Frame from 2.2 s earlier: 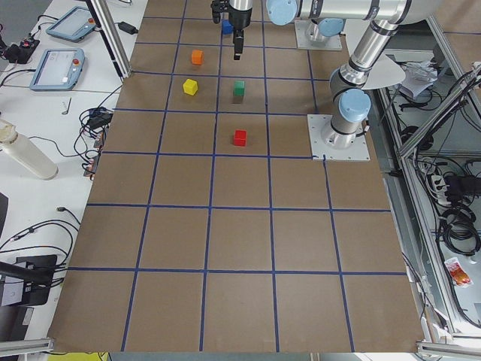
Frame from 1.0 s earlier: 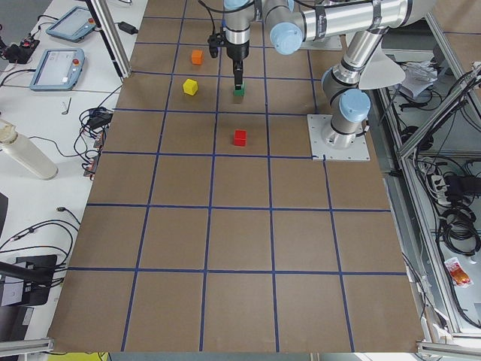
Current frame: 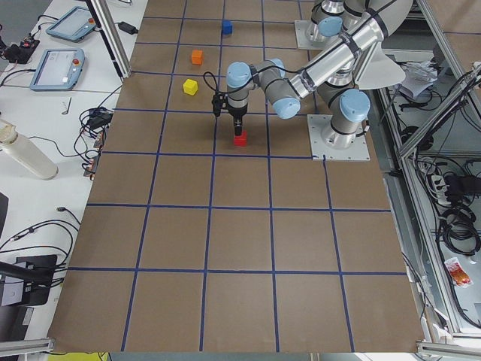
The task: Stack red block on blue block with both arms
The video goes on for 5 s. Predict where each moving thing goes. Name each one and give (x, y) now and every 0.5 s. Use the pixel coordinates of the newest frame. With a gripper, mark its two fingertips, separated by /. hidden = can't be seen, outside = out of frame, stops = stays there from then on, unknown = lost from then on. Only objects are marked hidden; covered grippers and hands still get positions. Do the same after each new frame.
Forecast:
red block: (240, 138) (240, 138) (239, 140) (234, 124) (225, 95) (216, 65) (220, 61) (226, 63) (233, 64) stops
robot's left gripper: (238, 135)/(237, 118) (240, 143)/(239, 126) (243, 147)/(243, 133) (234, 138)/(234, 129) (216, 95)/(218, 87) (216, 66)/(217, 58) (225, 63)/(225, 56) (233, 67)/(233, 60) (228, 62)/(228, 50) (215, 61)/(215, 47) (217, 60)/(218, 45)
robot's right gripper: outside outside outside outside outside outside outside outside outside outside (235, 26)/(237, 15)

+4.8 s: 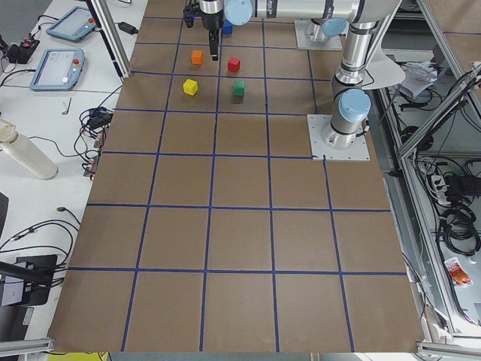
red block: (234, 65) (234, 65) (234, 65) (234, 65) (234, 65) (234, 65) (233, 54) hidden hidden hidden hidden
robot's left gripper: (215, 60)/(215, 46) (222, 63)/(223, 47) (228, 72)/(228, 57) (230, 74)/(230, 58) (231, 76)/(231, 61) (228, 77)/(229, 62) stops
robot's right gripper: (234, 11)/(236, 0) (235, 41)/(238, 30) (235, 56)/(239, 44) (230, 65)/(235, 54) (229, 69)/(235, 59) (229, 69)/(233, 62) (228, 59)/(231, 53) (230, 32)/(231, 26) (230, 13)/(229, 7) (226, 16)/(224, 11) (225, 18)/(223, 13)

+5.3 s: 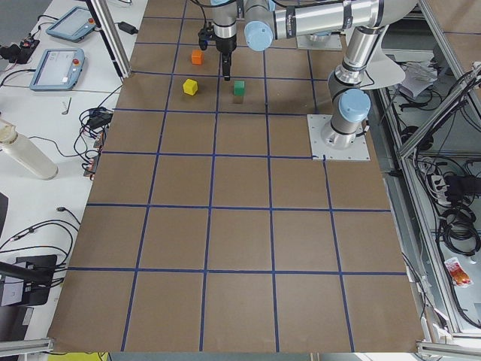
robot's left gripper: (227, 80)/(228, 65) (227, 81)/(228, 65) (227, 81)/(228, 65) (227, 81)/(228, 65) (227, 81)/(228, 65) (227, 80)/(228, 65) (227, 80)/(228, 65) (227, 80)/(228, 65) (227, 80)/(228, 64) (227, 77)/(227, 62) (222, 69)/(223, 54)
robot's right gripper: (225, 20)/(223, 14) (226, 21)/(223, 15) (226, 21)/(223, 15) (225, 21)/(222, 16) (225, 21)/(222, 16) (226, 22)/(223, 16) (227, 21)/(223, 12) (223, 3)/outside outside outside outside

